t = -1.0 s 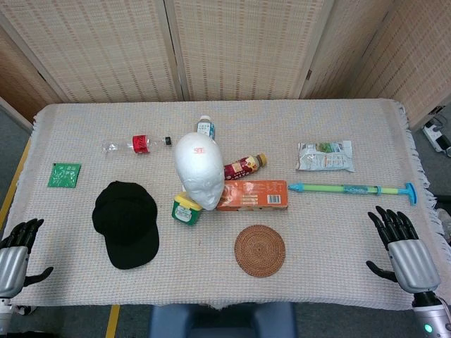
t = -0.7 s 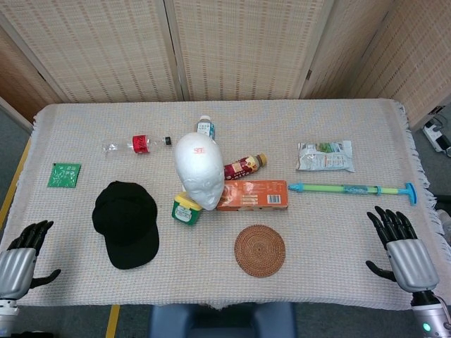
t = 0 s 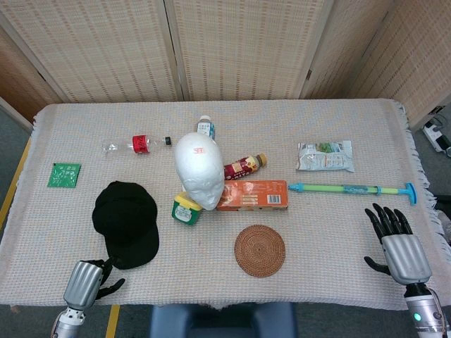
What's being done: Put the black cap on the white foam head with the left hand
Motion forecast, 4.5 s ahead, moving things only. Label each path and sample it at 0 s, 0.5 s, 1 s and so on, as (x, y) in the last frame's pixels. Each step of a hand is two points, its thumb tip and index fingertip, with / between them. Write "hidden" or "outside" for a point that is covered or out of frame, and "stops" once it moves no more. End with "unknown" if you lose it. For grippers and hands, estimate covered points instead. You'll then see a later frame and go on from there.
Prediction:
black cap: (126, 224) (126, 224) (126, 224) (124, 221) (119, 207) (108, 172) (113, 122) (177, 124) (194, 163) (195, 173)
left hand: (125, 280)/(115, 258) (140, 279)/(137, 267) (145, 270)/(143, 259) (132, 263)/(132, 250) (118, 244)/(116, 234) (93, 199)/(89, 192) (100, 158)/(93, 152) (152, 158)/(146, 152) (166, 193)/(162, 184) (164, 214)/(161, 191)

